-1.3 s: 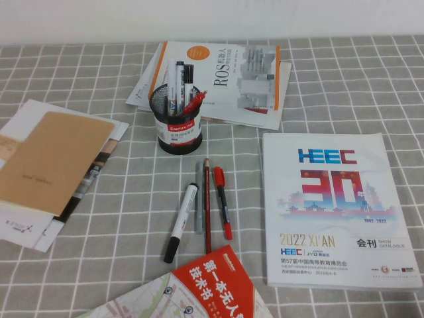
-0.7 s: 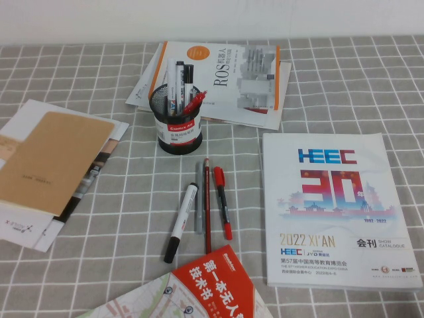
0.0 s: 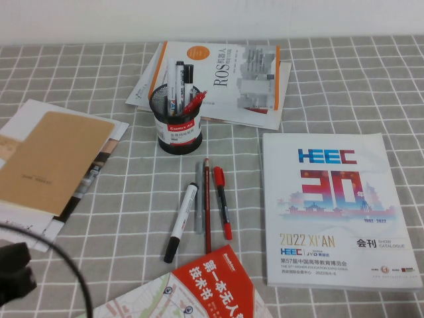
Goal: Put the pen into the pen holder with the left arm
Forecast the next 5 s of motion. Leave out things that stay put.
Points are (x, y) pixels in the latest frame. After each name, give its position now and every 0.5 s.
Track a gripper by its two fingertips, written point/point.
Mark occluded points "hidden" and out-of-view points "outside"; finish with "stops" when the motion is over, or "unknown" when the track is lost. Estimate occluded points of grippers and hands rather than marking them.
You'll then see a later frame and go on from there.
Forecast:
white marker with black cap: (181, 223) (181, 223) (181, 223) (181, 223) (181, 223) (181, 223) (172, 222) (166, 150) (164, 115) (162, 79) (164, 79)
robot's left gripper: (19, 253)/(19, 253) (78, 220)/(78, 220) (162, 215)/(162, 215) (171, 215)/(171, 215) (169, 213)/(184, 219) (176, 215)/(189, 223) (171, 219)/(177, 222) (164, 150)/(171, 154) (143, 30)/(151, 31) (151, 48)/(158, 48) (163, 73)/(169, 74)

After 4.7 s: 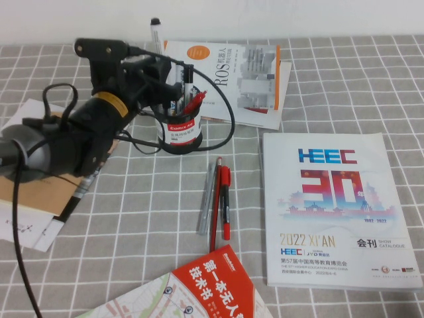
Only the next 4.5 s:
white marker with black cap: (162, 65) (165, 88) (166, 97) stops
robot's left gripper: (159, 62)/(166, 63) (164, 80)/(172, 81) (138, 66)/(154, 68) (96, 47)/(97, 47) (6, 201)/(6, 201) (12, 245)/(13, 245) outside outside stops

